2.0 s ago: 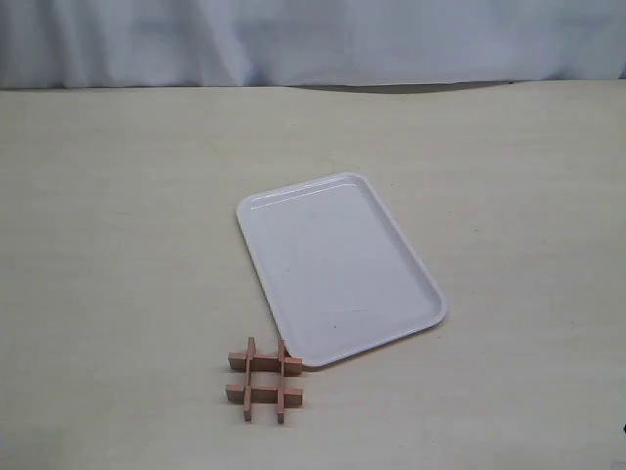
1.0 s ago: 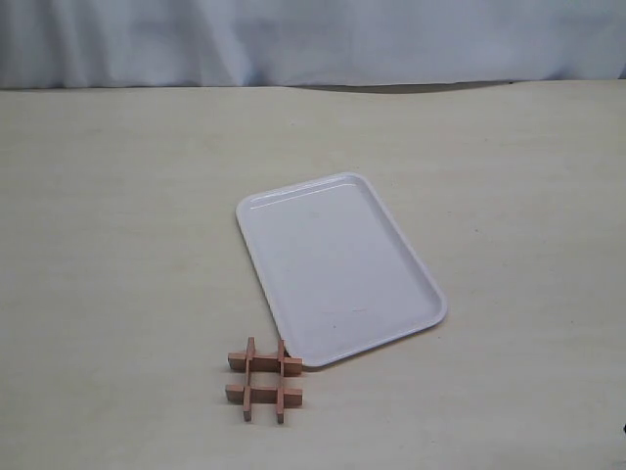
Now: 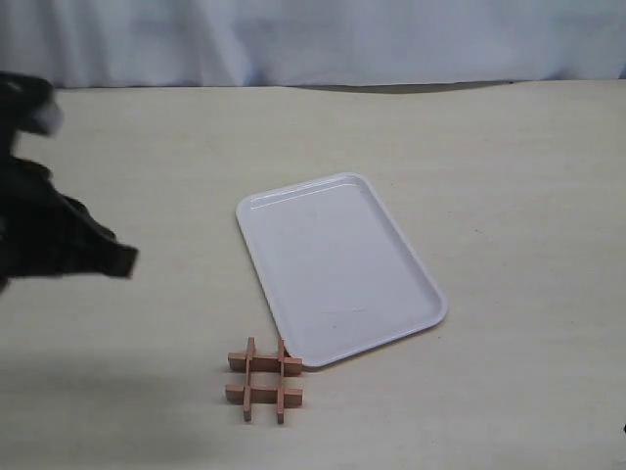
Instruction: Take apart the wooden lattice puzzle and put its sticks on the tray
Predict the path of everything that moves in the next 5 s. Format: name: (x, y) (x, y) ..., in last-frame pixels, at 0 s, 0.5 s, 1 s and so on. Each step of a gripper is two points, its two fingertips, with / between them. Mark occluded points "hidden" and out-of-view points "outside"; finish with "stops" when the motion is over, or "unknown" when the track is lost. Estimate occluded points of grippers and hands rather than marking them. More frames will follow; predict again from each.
white plastic tray: (340, 268) (340, 268) (340, 268) (341, 268) (341, 268) (341, 268) (341, 268) (341, 268) (357, 270) stops
notched wooden stick: (249, 379) hidden hidden hidden hidden (249, 379) hidden hidden (260, 375) (274, 346) hidden
notched wooden stick: (281, 381) (281, 381) (281, 381) (281, 381) (281, 381) (281, 381) (281, 381) (281, 381) (289, 387) (295, 377) (291, 375)
notched wooden stick: (264, 396) hidden hidden hidden hidden hidden hidden hidden hidden hidden (269, 382)
notched wooden stick: (265, 363) (265, 363) (265, 363) (265, 363) (265, 363) (265, 363) (265, 363) (265, 363) (281, 368) hidden (285, 355)
robot's left gripper: (103, 242)/(103, 242) (219, 399)/(219, 399) (231, 416)/(283, 439) (223, 412)/(266, 429) (223, 395)/(265, 411) (198, 420)/(242, 435) (230, 415)/(257, 424) (233, 420)/(256, 428) (247, 420)/(252, 422) (251, 366)/(256, 368) (317, 238)/(322, 240)

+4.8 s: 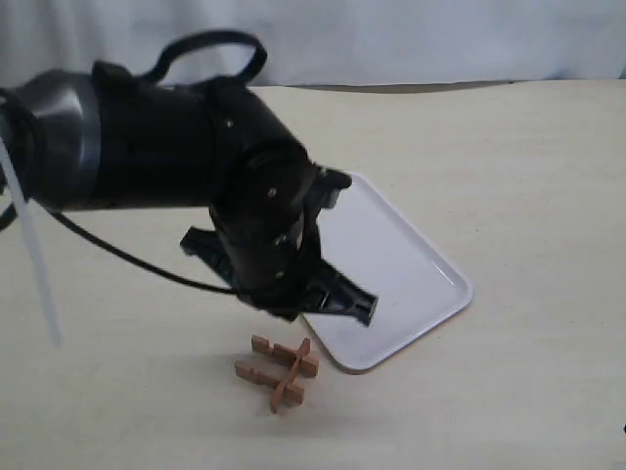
notched wooden stick: (291, 375) (291, 375) (291, 375) (291, 375) (291, 375) (291, 375) hidden hidden hidden hidden (292, 312)
robot's left gripper: (281, 320)/(286, 322) (296, 219)/(300, 220) (288, 244)/(292, 246) (269, 236)/(309, 252) (291, 235)/(337, 277) (222, 371)/(273, 415) (241, 408)/(294, 440) (260, 406)/(308, 440) (277, 411)/(284, 417) (262, 401)/(269, 406) (263, 347)/(270, 353)

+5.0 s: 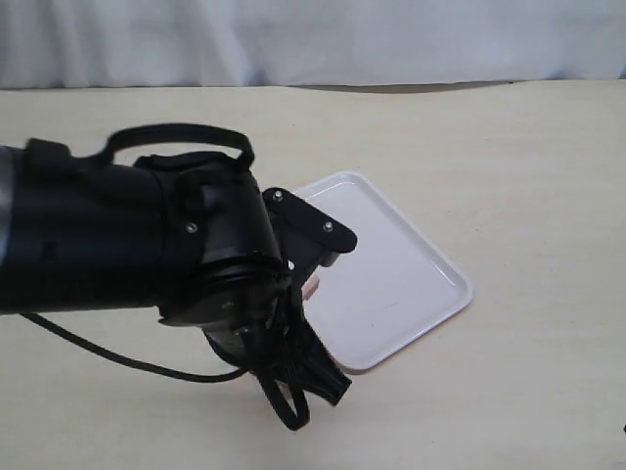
notched wooden stick: (292, 312) (346, 190) hidden (331, 234) stops
notched wooden stick: (268, 370) (268, 370) (268, 370) (268, 370) (268, 370) (268, 370) (268, 370) (268, 370) (268, 370) (267, 371) (329, 304)
robot's left gripper: (263, 347)/(270, 353) (325, 222)/(332, 226) (340, 248)/(346, 251) (308, 251)/(336, 261) (273, 232)/(309, 249) (221, 279)/(259, 306) (243, 315)/(264, 354) (276, 346)/(258, 390) (281, 352)/(263, 395) (275, 370)/(266, 394) (297, 352)/(296, 354)

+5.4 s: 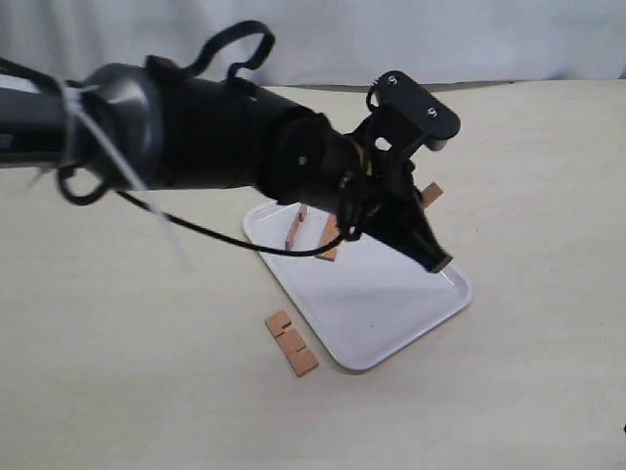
notched wooden stick: (411, 212) (408, 240) (395, 258) stops
robot's left gripper: (413, 217)/(414, 219) (412, 251)/(413, 252) (398, 251)/(401, 253) (344, 206)/(384, 236) (278, 268)/(316, 312) (268, 286)/(323, 349) (262, 304)/(318, 371) (272, 317)/(325, 384) (288, 347)/(304, 368) (287, 335)/(304, 357) (338, 270)/(357, 290)

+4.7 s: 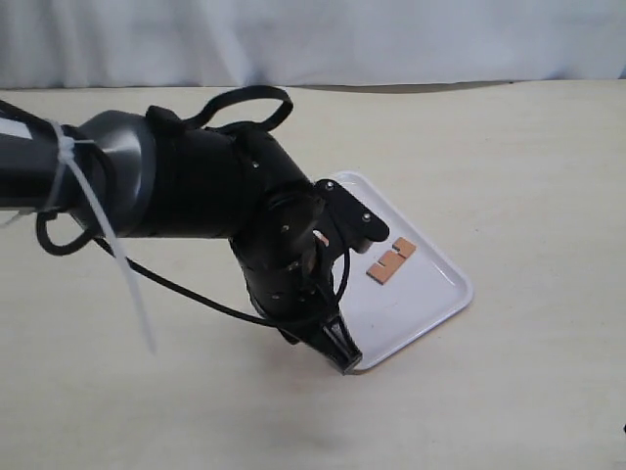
robot's left gripper: (295, 315)/(312, 337) (356, 271)/(375, 290) (348, 302)/(365, 321) (355, 266)/(394, 305) (308, 222)/(312, 226) (124, 188)/(124, 188) outside outside outside outside outside

